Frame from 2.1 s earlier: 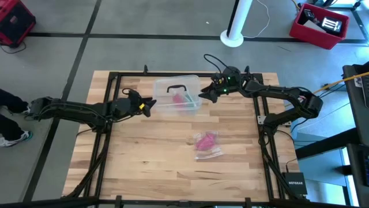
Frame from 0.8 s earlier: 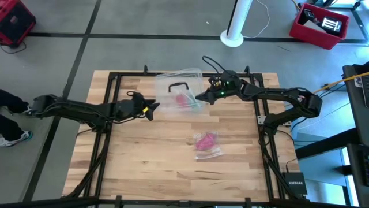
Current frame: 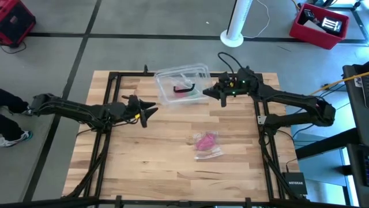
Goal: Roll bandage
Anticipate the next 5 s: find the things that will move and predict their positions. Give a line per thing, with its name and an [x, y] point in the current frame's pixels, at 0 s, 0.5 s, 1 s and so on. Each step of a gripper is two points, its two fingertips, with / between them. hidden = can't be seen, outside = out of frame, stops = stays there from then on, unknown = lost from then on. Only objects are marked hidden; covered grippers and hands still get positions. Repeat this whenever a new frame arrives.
clear lid with black handle: [183, 84] [191, 79] [215, 66] [216, 73] [216, 81] [216, 85] [217, 87] [217, 93] [219, 101] stops
robot's right gripper: [203, 92]/[203, 91] [210, 88]/[210, 87] [230, 81]/[231, 80] [232, 86]/[233, 85] [230, 91]/[231, 90] [227, 96]/[227, 95] [230, 99]/[231, 97] [228, 104]/[231, 98] [226, 108]/[229, 99] [218, 147]/[215, 138] [213, 164]/[210, 157]

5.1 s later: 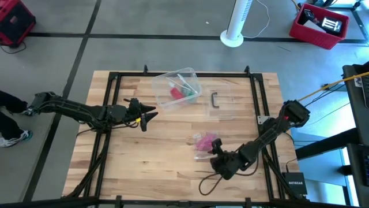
clear lid with black handle: [220, 102] [220, 102] [220, 102] [220, 102] [220, 102] [220, 102] [220, 102] [220, 102] [220, 102] [220, 102] [217, 109]
pink bandage in clear bag: [207, 144] [205, 139] [196, 131] [181, 112] [166, 86] [171, 92] [169, 96] stops
robot's left gripper: [156, 108]/[158, 113] [156, 109]/[158, 113] [156, 109]/[158, 114] [156, 110]/[158, 115] [156, 110]/[158, 115] [155, 110]/[158, 115] [155, 111]/[158, 115] [155, 112]/[157, 116] [155, 112]/[157, 116] [155, 117]/[157, 121] [159, 125]/[160, 129]
robot's right gripper: [211, 160]/[208, 153] [207, 149]/[207, 146] [205, 143]/[205, 143] [188, 99]/[188, 98] [171, 86]/[171, 86] [179, 85]/[179, 85] [174, 92]/[176, 89] [200, 92]/[202, 84] [215, 109]/[218, 104] [215, 124]/[215, 120] [216, 124]/[215, 123]

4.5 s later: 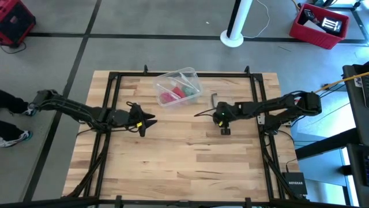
clear lid with black handle: [220, 102] [217, 109] [214, 117] [207, 112] [200, 107] [194, 102] [192, 99] [190, 102] [189, 104] [188, 103] [180, 86]
robot's left gripper: [155, 117]/[157, 121] [159, 125]/[160, 129] [169, 126]/[169, 133] [180, 125]/[182, 132] [185, 124]/[186, 132] [195, 110]/[197, 116] [194, 113]/[196, 119] [194, 107]/[196, 113] [196, 110]/[196, 111] [191, 109]/[192, 110] [175, 93]/[176, 95]
robot's right gripper: [215, 124]/[215, 120] [216, 124]/[215, 123] [218, 131]/[218, 131] [223, 138]/[223, 138] [219, 126]/[219, 126] [210, 118]/[210, 118] [209, 119]/[209, 119] [209, 119]/[209, 119] [204, 122]/[204, 121] [210, 117]/[208, 108] [221, 93]/[224, 84]

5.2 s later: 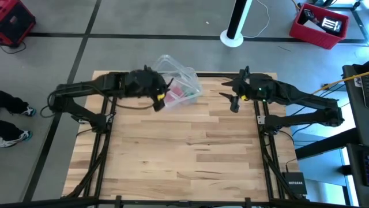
clear plastic box: [178, 91] [178, 91] [173, 94] stops
clear lid with black handle: [172, 78] [170, 78] [164, 80] [162, 82] [167, 86] [172, 89] stops
pink bandage in clear bag: [168, 96] [168, 96] [163, 100] stops
robot's left gripper: [169, 88]/[170, 89] [167, 84]/[168, 86] [166, 83]/[167, 85] [156, 88]/[156, 89] [167, 88]/[167, 89] [175, 90]/[175, 91] [176, 91]/[176, 93] [171, 78]/[173, 84] [165, 94]/[165, 96] [150, 108]/[150, 108] [142, 110]/[142, 110]
robot's right gripper: [220, 93]/[222, 85] [218, 87]/[221, 80] [209, 86]/[212, 81] [204, 89]/[206, 86] [195, 93]/[197, 89] [194, 93]/[196, 89] [195, 96]/[196, 92] [203, 93]/[207, 85] [218, 93]/[219, 88] [223, 97]/[223, 96] [229, 99]/[229, 99]

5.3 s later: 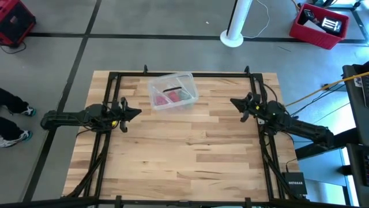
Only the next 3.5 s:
robot's right gripper: [230, 100]/[230, 100] [229, 108]/[229, 107] stops

